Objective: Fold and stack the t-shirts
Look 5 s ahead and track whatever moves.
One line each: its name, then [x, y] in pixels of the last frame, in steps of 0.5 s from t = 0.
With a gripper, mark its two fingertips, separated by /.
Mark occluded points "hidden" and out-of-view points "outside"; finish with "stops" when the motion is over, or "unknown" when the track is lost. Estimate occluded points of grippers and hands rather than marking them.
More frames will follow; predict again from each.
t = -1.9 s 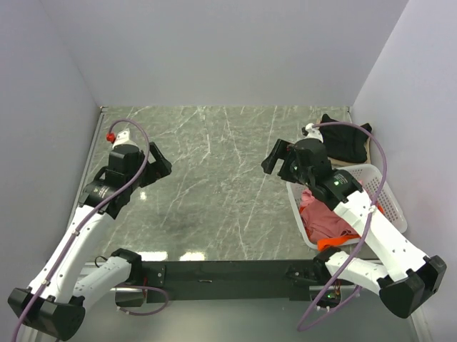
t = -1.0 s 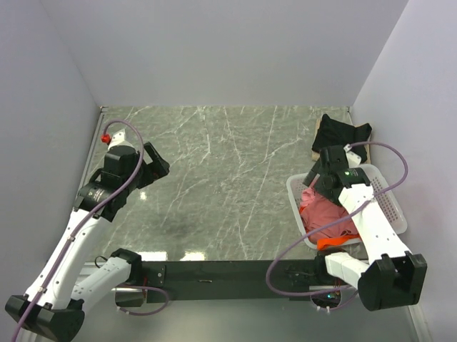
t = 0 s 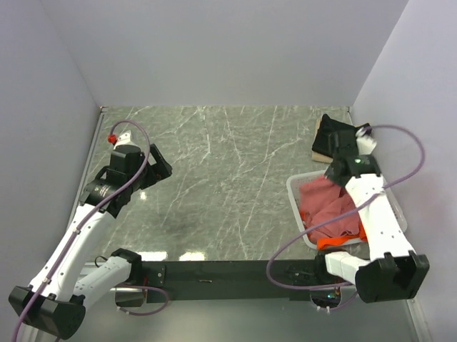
dusty red t-shirt: [333, 208] [347, 154] [220, 115] [202, 204] [204, 208] stops
robot's left gripper: [147, 178]/[170, 167] [147, 179]/[170, 169] [145, 184]/[168, 173] [139, 190]/[161, 178] [143, 199]/[164, 186] [153, 207]/[173, 193] [153, 213]/[172, 198] [155, 213]/[174, 198] [155, 212]/[175, 198] [155, 212]/[176, 198] [155, 203]/[170, 195]
robot's right gripper: [338, 180]/[338, 180] [341, 82]/[341, 82] [223, 62]/[223, 62] [227, 141]/[241, 142] [222, 200]/[239, 196] [218, 221]/[234, 216] [220, 206]/[232, 203] [224, 210]/[231, 209] [223, 209]/[228, 208] [227, 206]/[227, 206] [234, 200]/[234, 200]

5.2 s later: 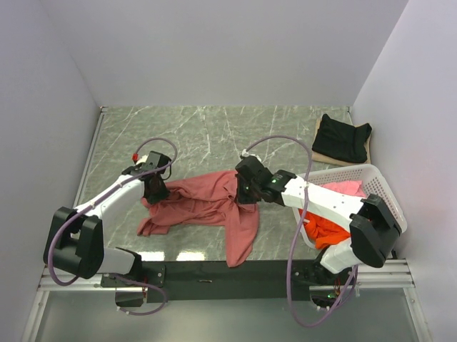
dusty red t-shirt: [207, 207] [208, 206] [207, 206] [206, 207] [202, 208] [200, 208] [200, 208] [200, 208] [198, 201] [189, 169] [186, 155]
robot's left gripper: [158, 200]/[163, 198] [156, 195]/[160, 193] [157, 198]/[161, 196] [157, 198]/[159, 197] [149, 188]/[157, 185] [150, 197]/[162, 191] [143, 197]/[158, 190] [150, 196]/[155, 193] [153, 191]/[153, 191] [114, 132]/[114, 132] [106, 93]/[106, 93]
robot's right gripper: [237, 200]/[237, 200] [247, 196]/[247, 196] [242, 197]/[244, 197] [242, 198]/[242, 198] [257, 182]/[257, 182] [255, 185]/[255, 185] [253, 187]/[253, 187] [252, 187]/[252, 187] [252, 185]/[252, 185] [276, 121]/[276, 121] [292, 98]/[292, 98]

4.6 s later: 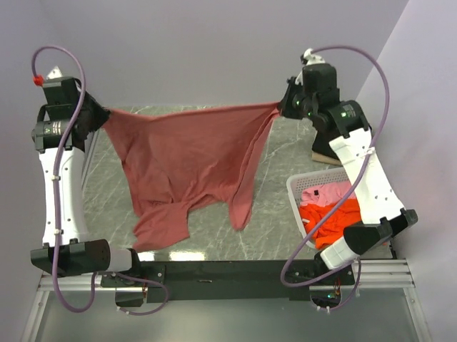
dusty red t-shirt: [187, 160] [185, 153] [188, 155] [202, 186] [199, 135] [197, 98] [197, 146] [191, 196] [196, 194] stops
robot's left gripper: [109, 113]/[109, 113] [99, 90]/[99, 90] [48, 91]/[48, 91] [93, 77]/[93, 77] [124, 57]/[124, 57] [108, 47]/[108, 47] [39, 85]/[39, 85] [117, 80]/[117, 80] [140, 122]/[158, 113] [136, 131]/[156, 119] [150, 171]/[167, 158]
robot's right gripper: [280, 106]/[280, 106] [296, 108]/[296, 108] [329, 120]/[329, 120] [299, 108]/[299, 108] [265, 87]/[265, 87] [278, 73]/[278, 73] [343, 125]/[343, 125] [290, 123]/[290, 123] [249, 116]/[254, 116] [254, 129]/[267, 130] [233, 184]/[243, 184]

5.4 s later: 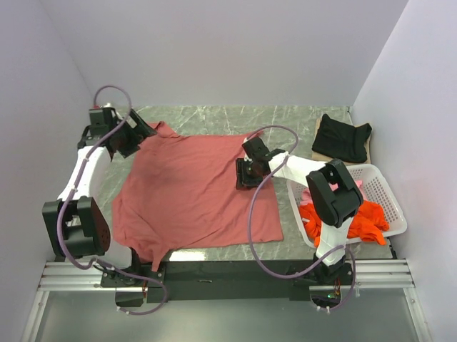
dusty red t-shirt: [196, 191] [198, 191] [204, 194] [207, 196] [210, 197] [208, 197] stops
robot's left gripper: [140, 147]/[156, 132] [131, 151]/[146, 135] [141, 161]/[156, 146] [148, 168]/[164, 155] [164, 167]/[181, 157] [141, 172]/[156, 158] [139, 152]/[153, 136] [153, 151]/[167, 137] [142, 148]/[158, 135] [142, 143]/[158, 131] [154, 151]/[171, 140]
robot's right gripper: [238, 188]/[248, 187] [246, 189]/[257, 189] [256, 195]/[267, 196] [259, 199]/[270, 200] [261, 202]/[272, 203] [263, 204]/[274, 205] [256, 192]/[268, 193] stops

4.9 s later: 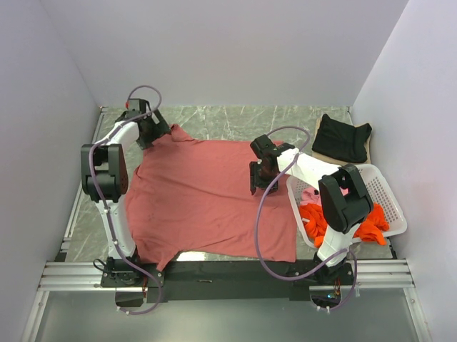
dusty red t-shirt: [205, 197] [204, 197] [201, 194] [196, 187] [195, 184] [195, 184] [196, 184] [195, 184] [197, 184] [197, 173] [197, 170]
robot's left gripper: [153, 145]/[170, 134] [151, 153]/[169, 141] [146, 143]/[164, 133] [141, 139]/[157, 128] [140, 139]/[157, 128] [138, 147]/[156, 135] [147, 143]/[165, 132] [134, 146]/[151, 133] [147, 155]/[164, 143] [152, 141]/[168, 130] [156, 131]/[171, 120]
robot's right gripper: [253, 193]/[265, 194] [253, 194]/[265, 194] [251, 191]/[263, 191] [250, 163]/[261, 164] [250, 155]/[260, 156] [250, 155]/[262, 157] [255, 163]/[266, 163] [256, 164]/[268, 164] [259, 163]/[271, 164] [262, 155]/[273, 157] [259, 149]/[270, 151]

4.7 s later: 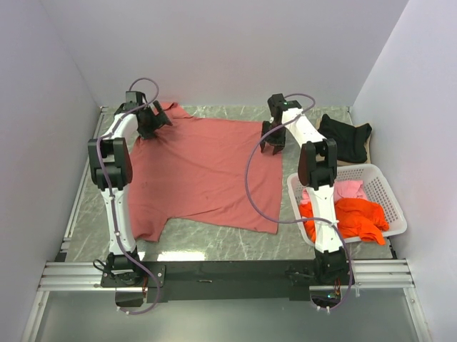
robot's left gripper: [157, 136]/[172, 125] [132, 120]/[147, 106] [129, 138]/[140, 132] [131, 140]/[139, 136] [139, 140]/[143, 139] [136, 142]/[136, 142] [129, 145]/[132, 142] [125, 143]/[129, 138] [127, 141]/[130, 136] [131, 140]/[133, 137] [130, 139]/[131, 138]
robot's right gripper: [262, 152]/[272, 154] [255, 143]/[266, 145] [227, 160]/[238, 160] [229, 165]/[239, 165] [231, 165]/[242, 166] [243, 175]/[253, 176] stops

